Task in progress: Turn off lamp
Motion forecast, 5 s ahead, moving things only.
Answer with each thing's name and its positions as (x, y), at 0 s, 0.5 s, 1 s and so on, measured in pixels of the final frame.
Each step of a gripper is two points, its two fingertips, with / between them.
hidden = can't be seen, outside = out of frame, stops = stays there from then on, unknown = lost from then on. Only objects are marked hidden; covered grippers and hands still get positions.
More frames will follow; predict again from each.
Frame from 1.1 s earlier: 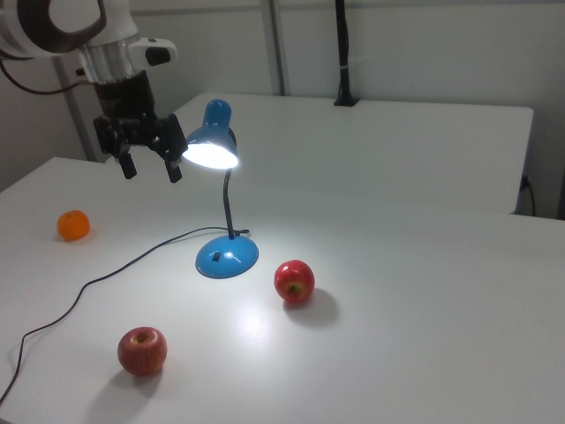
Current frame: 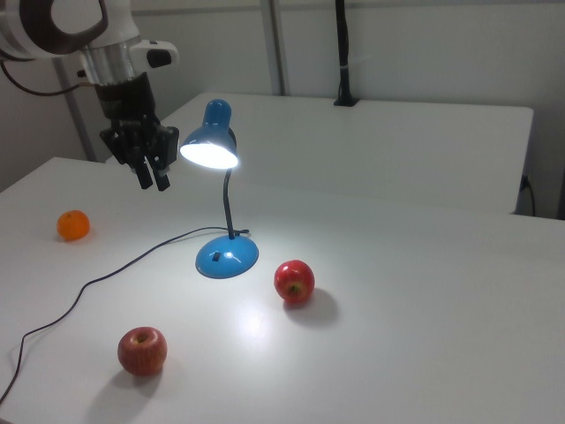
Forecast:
black robot gripper: (147, 186)/(164, 188) (166, 208)/(179, 208) (186, 229)/(193, 228) (201, 245)/(205, 244) (208, 252)/(212, 251) (215, 259)/(219, 258) (210, 272)/(214, 271) (193, 255)/(198, 254) (166, 206)/(171, 204) (155, 190)/(174, 190) (147, 178)/(182, 181)

